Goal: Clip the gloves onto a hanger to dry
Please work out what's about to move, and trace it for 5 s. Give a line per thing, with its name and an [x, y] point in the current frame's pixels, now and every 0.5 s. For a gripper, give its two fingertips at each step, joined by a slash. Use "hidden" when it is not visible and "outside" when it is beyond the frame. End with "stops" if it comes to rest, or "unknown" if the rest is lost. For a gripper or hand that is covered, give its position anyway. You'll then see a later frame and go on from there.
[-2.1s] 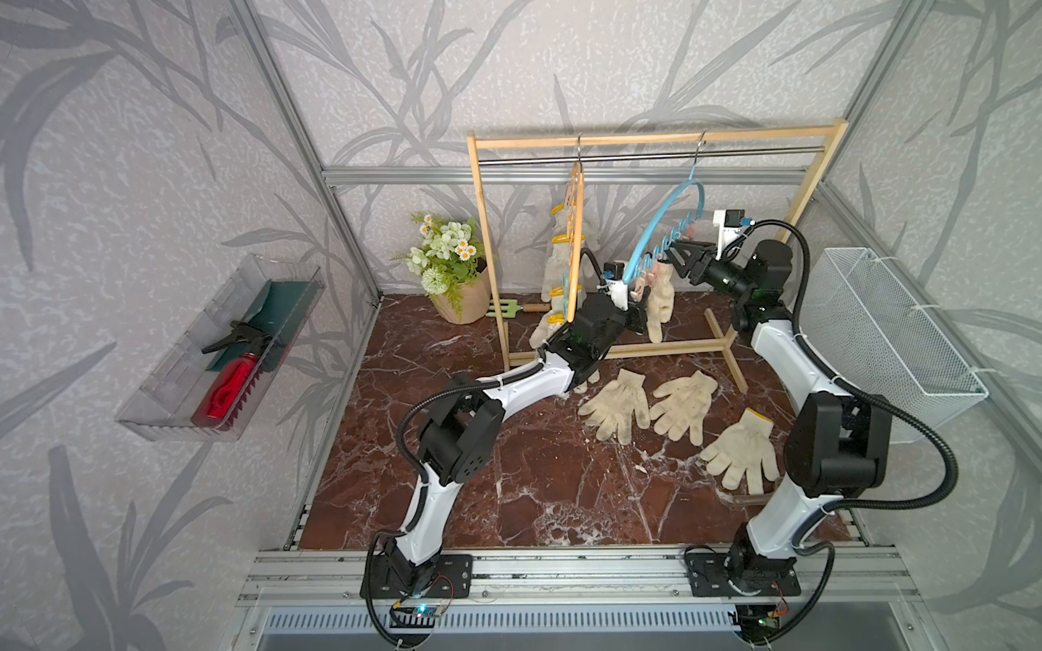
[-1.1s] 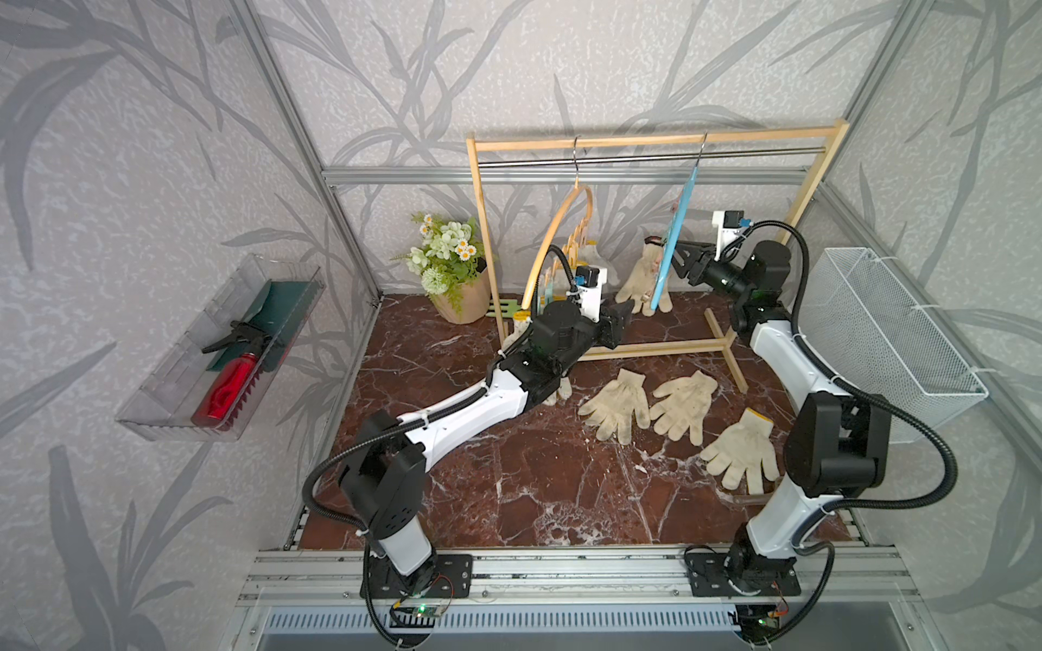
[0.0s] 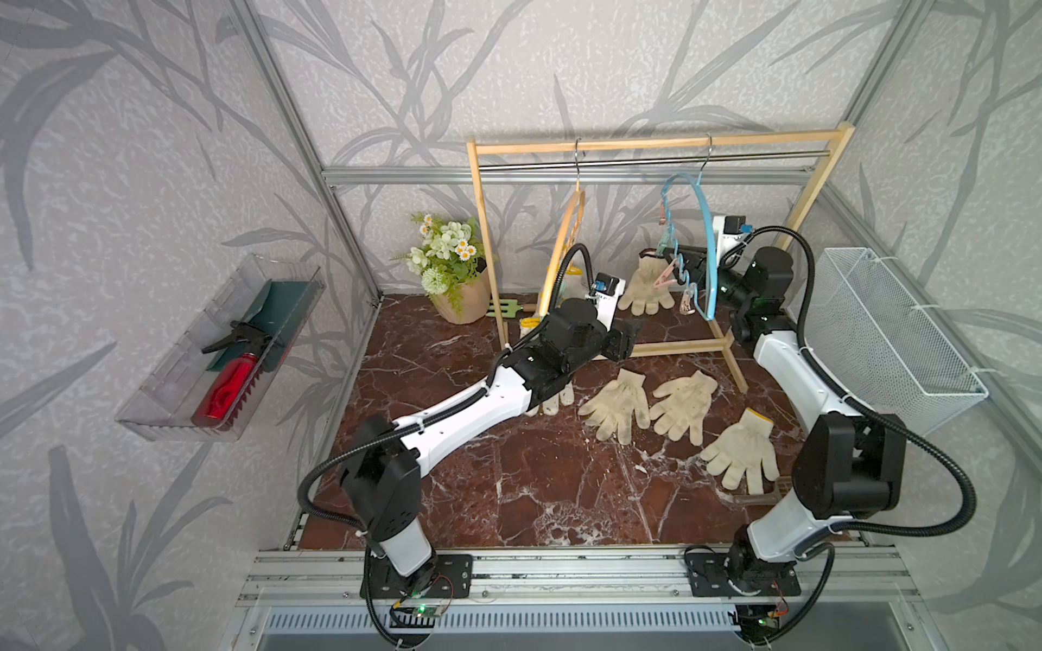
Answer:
blue clip hanger: [689, 242] [677, 238] [674, 238] [674, 238] [676, 238] [678, 237] [679, 235] [679, 234] [680, 234] [676, 233] [676, 221]
orange clip hanger: [563, 249] [581, 244] [578, 242] [581, 238] [582, 231] [573, 227] [550, 221] [527, 229] [493, 239] stops
cream glove with yellow cuff: [570, 277] [565, 242] [539, 249] [526, 234] [522, 247] [529, 249] [593, 238] [578, 249] hidden hidden [500, 247]
cream glove with yellow cuff: [562, 306] [571, 277] [545, 290] [558, 273] [553, 273] [557, 279] [581, 275] [555, 293] hidden hidden [505, 324]
cream glove with yellow cuff: [542, 368] [567, 355] [563, 339] [615, 360] [614, 355] [599, 359] [533, 365] [532, 368] [486, 352] [544, 353] [510, 357]
robot's left gripper: [619, 311]/[644, 323] [637, 347]/[661, 361] [651, 348]/[677, 365] [607, 320]/[634, 332] [603, 248]/[644, 254] [591, 242]/[630, 246] [529, 251]/[543, 252] [498, 248]/[506, 249] [468, 245]/[502, 250] [537, 239]/[582, 251] [619, 264]/[656, 280]
robot's right gripper: [665, 250]/[676, 248] [667, 252]/[679, 250] [667, 253]/[679, 250] [668, 253]/[680, 251] [672, 258]/[688, 255] [694, 256]/[713, 252] [687, 257]/[706, 253] [682, 258]/[701, 253] [678, 260]/[697, 255] [661, 267]/[679, 260] [647, 272]/[666, 264]

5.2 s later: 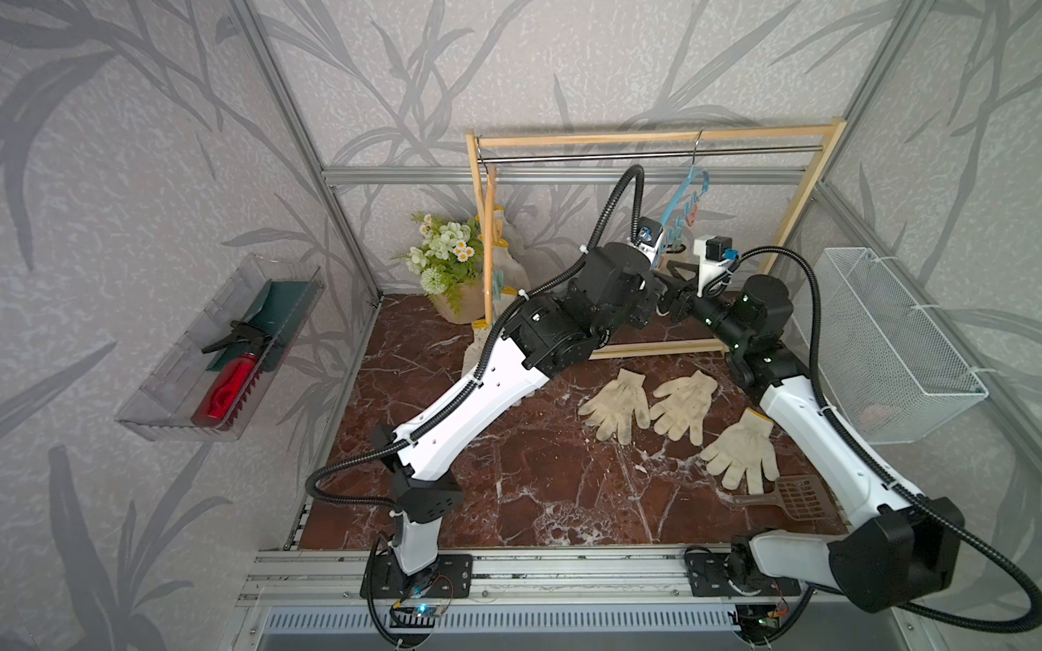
cream glove with yellow cuff: [497, 358] [505, 358] stops
robot's left gripper: [630, 268]/[658, 281] [613, 264]/[617, 266] [572, 250]/[575, 251] [569, 244]/[572, 245] [567, 233]/[569, 234] [567, 232]/[569, 232] [564, 232]/[566, 233] [580, 232]/[582, 233] stops
robot's right gripper: [647, 273]/[666, 265] [654, 272]/[676, 263] [669, 266]/[693, 259] [671, 262]/[694, 256] [691, 248]/[713, 246] [706, 248]/[728, 247] [724, 249]/[746, 250] [721, 242]/[742, 242] [710, 243]/[729, 240] [700, 244]/[717, 239] [703, 240]/[715, 236]

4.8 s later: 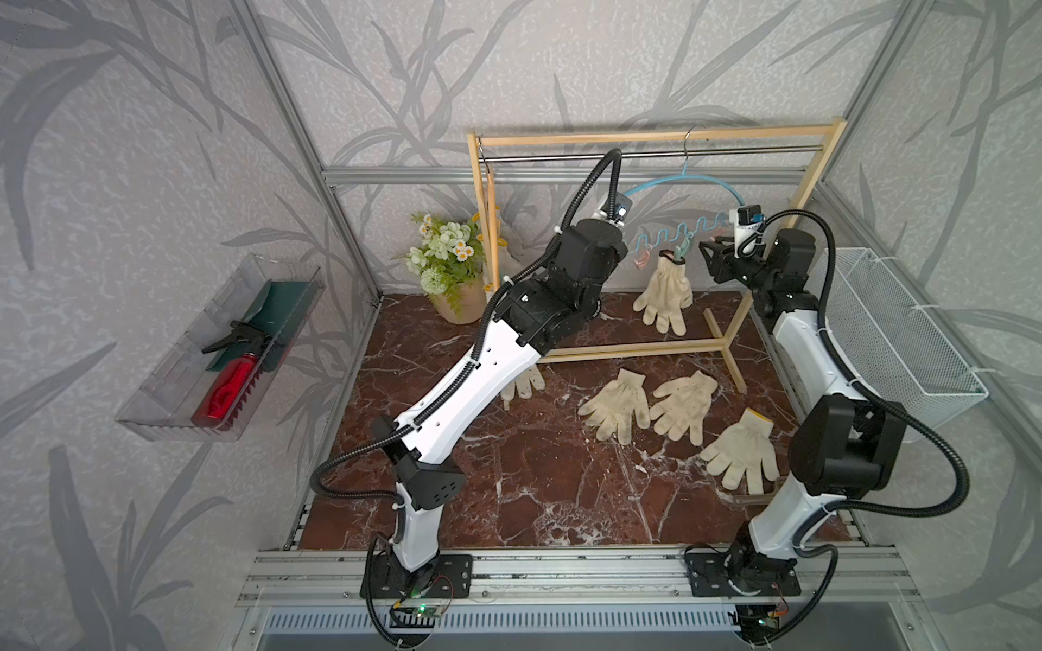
blue clip hanger: [677, 218] [677, 218] [676, 218] [676, 218] [676, 218] [676, 218] [676, 218] [675, 218] [672, 219] [659, 226] [656, 226]
robot's left gripper: [582, 233]/[584, 234] [580, 232]/[582, 233] [579, 233]/[581, 234] [579, 235]/[581, 235] [578, 234]/[579, 235] [578, 234]/[580, 235] [578, 234]/[580, 235] [578, 234]/[579, 235] [574, 233]/[585, 239] [562, 263]/[589, 276] [584, 368]/[600, 378]
robot's right gripper: [701, 244]/[715, 239] [703, 239]/[716, 235] [706, 238]/[712, 236] [708, 235]/[710, 234] [709, 245]/[725, 240] [717, 236]/[736, 231] [706, 239]/[724, 234] [709, 232]/[719, 229] stops

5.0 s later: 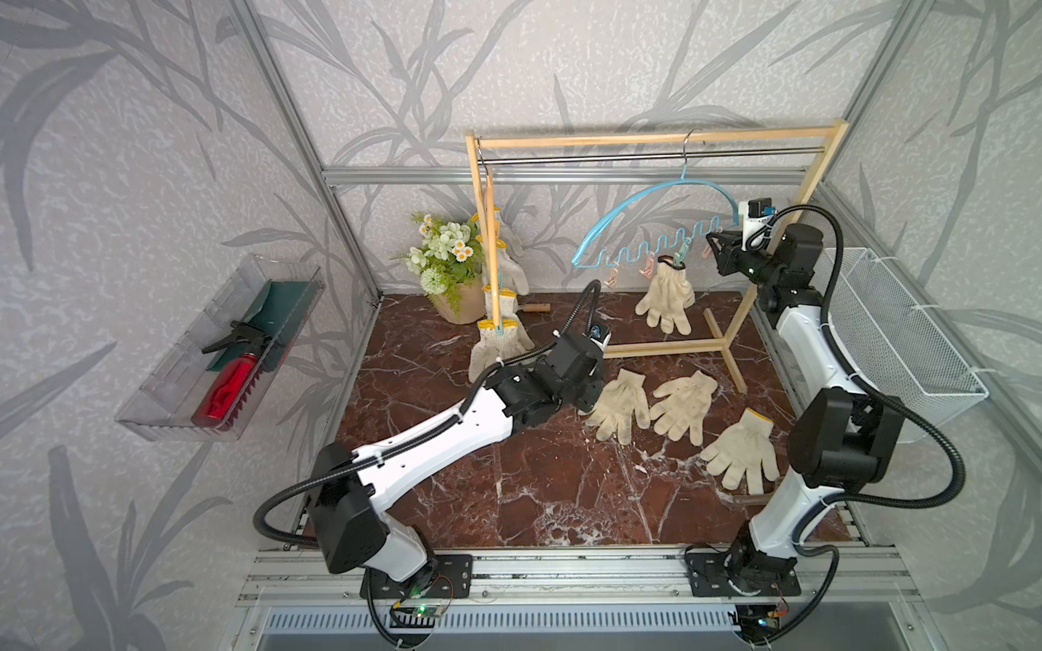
cream glove with black cuff: [666, 296] [669, 298] [663, 298] [664, 298] [664, 298] [665, 298] [667, 298] [653, 294] [639, 292] [637, 293] [647, 296]
cream glove with red cuff: [615, 405] [615, 405] [616, 405] [618, 405] [651, 392] [683, 373] [697, 343] [690, 309] [680, 300] stops
robot's left gripper: [584, 368]/[600, 378] [615, 392]/[626, 398] [622, 387]/[633, 392] [624, 391]/[628, 394] [636, 399]/[636, 399] [686, 362]/[686, 362] [694, 337]/[694, 337] [686, 307]/[686, 307] [676, 294]/[676, 294] [671, 303]/[671, 304] [673, 292]/[673, 293]
robot's right gripper: [709, 234]/[714, 233] [705, 237]/[710, 235] [704, 237]/[710, 236] [703, 238]/[708, 236] [703, 238]/[708, 237] [703, 238]/[709, 237] [704, 238]/[709, 237] [701, 239]/[706, 238] [695, 243]/[700, 242] stops

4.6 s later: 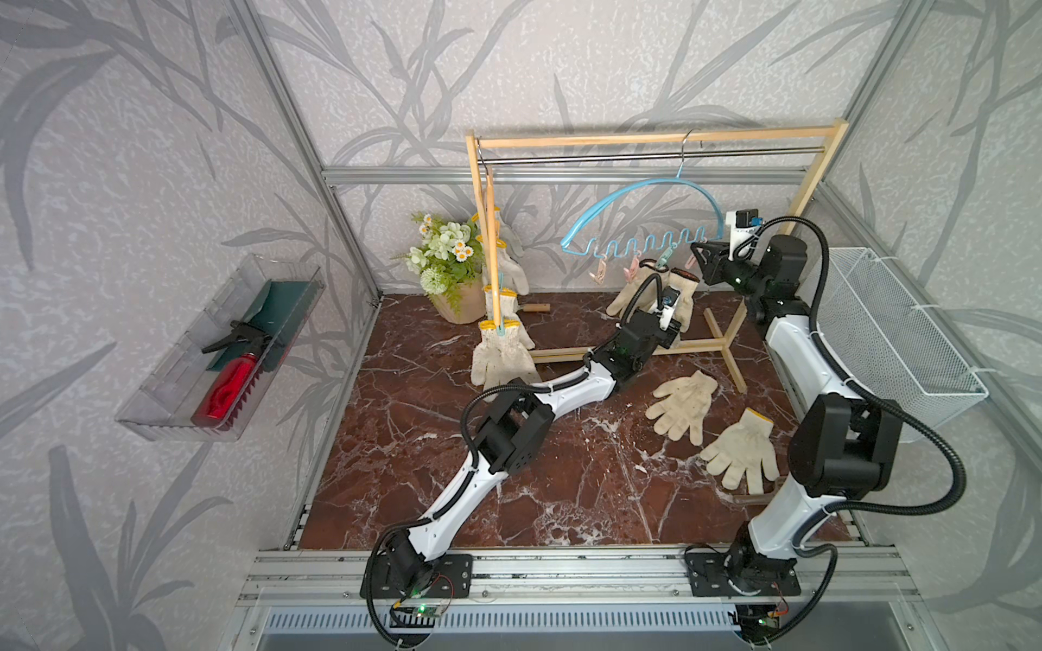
cream glove with red cuff: [677, 299] [677, 295] [677, 293] [681, 283] [682, 253] [677, 260] [679, 257] [677, 254] stops
robot's left gripper: [671, 302]/[671, 302] [673, 291]/[674, 291] [675, 289]/[675, 289] [664, 305]/[681, 316] [660, 312]/[678, 324] [638, 307]/[657, 318] [621, 307]/[637, 317] [616, 305]/[632, 315] stops
robot's right gripper: [692, 245]/[696, 244] [688, 246]/[692, 245] [681, 247]/[695, 244] [680, 247]/[696, 243] [673, 251]/[688, 247] [658, 254]/[674, 249] [641, 260]/[656, 254] [635, 267]/[650, 260] [621, 273]/[635, 263] stops

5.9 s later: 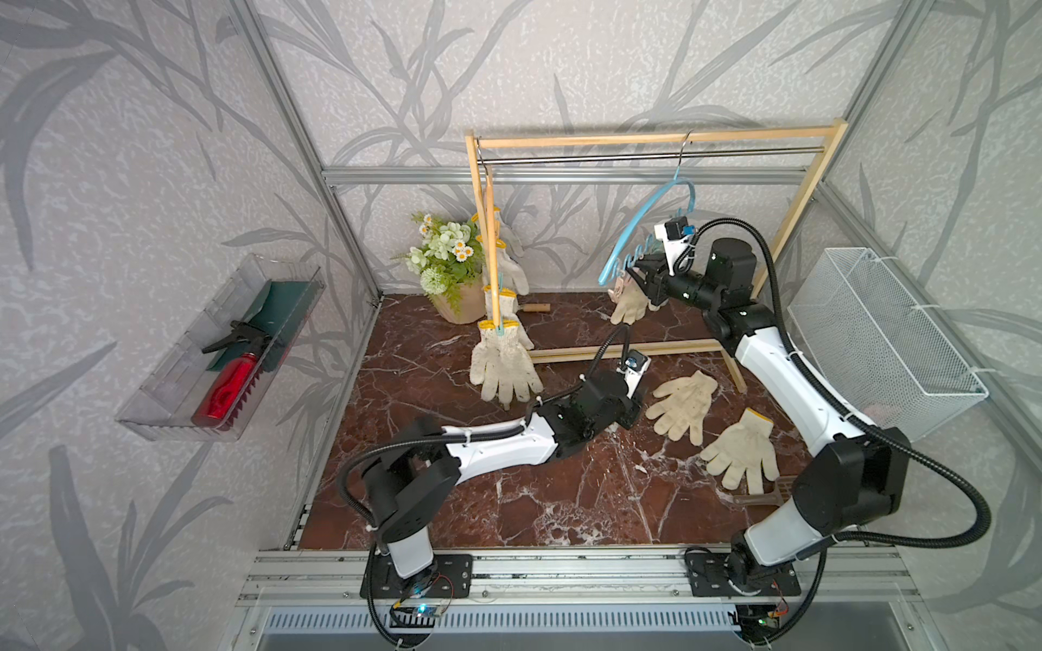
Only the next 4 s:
plain cream glove: [682, 405] [682, 405] [681, 406] [625, 426] [607, 439] [604, 441] [604, 439] [608, 393] [605, 342]
robot's left gripper: [633, 380]/[646, 389] [660, 400]/[674, 412] [665, 414]/[667, 416] [605, 434]/[605, 434] [594, 426]/[604, 436] [603, 415]/[615, 426] [614, 421]/[614, 421] [606, 385]/[606, 385] [598, 332]/[598, 333]

